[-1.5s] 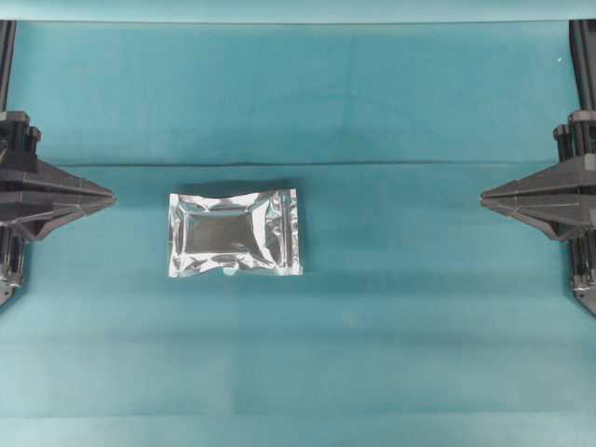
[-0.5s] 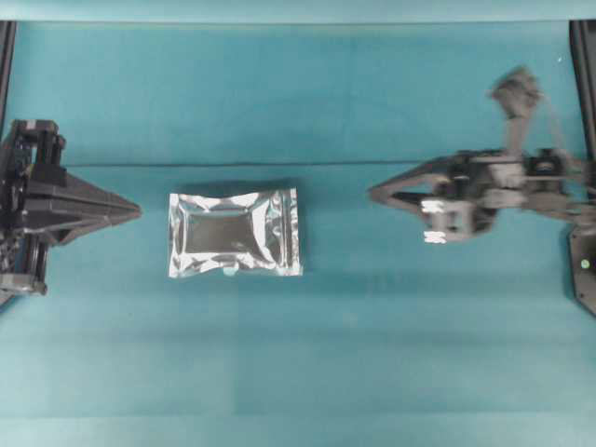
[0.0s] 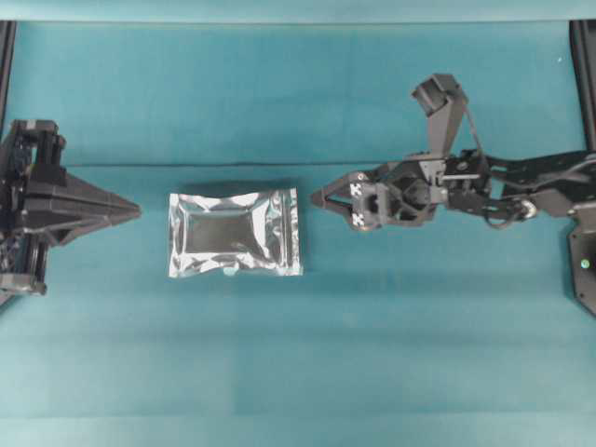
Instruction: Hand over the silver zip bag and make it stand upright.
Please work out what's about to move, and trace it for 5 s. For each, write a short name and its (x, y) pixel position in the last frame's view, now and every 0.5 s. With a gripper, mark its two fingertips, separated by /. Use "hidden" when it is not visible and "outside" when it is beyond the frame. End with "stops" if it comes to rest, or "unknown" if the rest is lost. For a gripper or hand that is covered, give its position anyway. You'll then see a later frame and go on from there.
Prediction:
silver zip bag: (235, 233) (235, 233) (235, 233) (234, 233) (232, 233) (247, 236) (300, 261) (312, 257) (303, 253) (299, 254) (298, 255)
robot's left gripper: (138, 208)/(138, 208) (145, 211)/(145, 211) (146, 211)/(146, 211) (147, 216)/(147, 216) (147, 213)/(147, 213) (147, 212)/(147, 212) (134, 208)/(134, 208) (131, 211)/(131, 211) (132, 212)/(132, 212) (136, 212)/(135, 212) (163, 193)/(161, 251)
robot's right gripper: (311, 196)/(343, 186) (303, 207)/(336, 209) (274, 217)/(308, 221) (257, 218)/(292, 222) (269, 223)/(280, 224) (271, 208)/(274, 206) (298, 235)/(300, 231) (310, 235)/(309, 231) (301, 234)/(300, 229) (294, 236)/(293, 231) (294, 238)/(294, 233)

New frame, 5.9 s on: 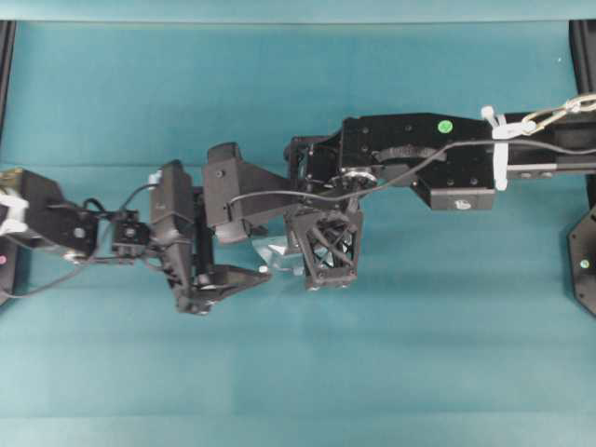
robot's left gripper: (269, 224)/(274, 277) (304, 229)/(311, 280) (311, 228)/(319, 277) (313, 245)/(315, 261) (311, 248)/(313, 264) (307, 253)/(309, 269) (307, 256)/(308, 272) stops
robot's right gripper: (297, 238)/(297, 233) (298, 237)/(298, 233) (299, 234)/(298, 229) (298, 232)/(298, 227) (298, 232)/(298, 227) (307, 277)/(298, 213) (343, 241)/(342, 171) (417, 269)/(420, 197) (449, 274)/(449, 208) stops

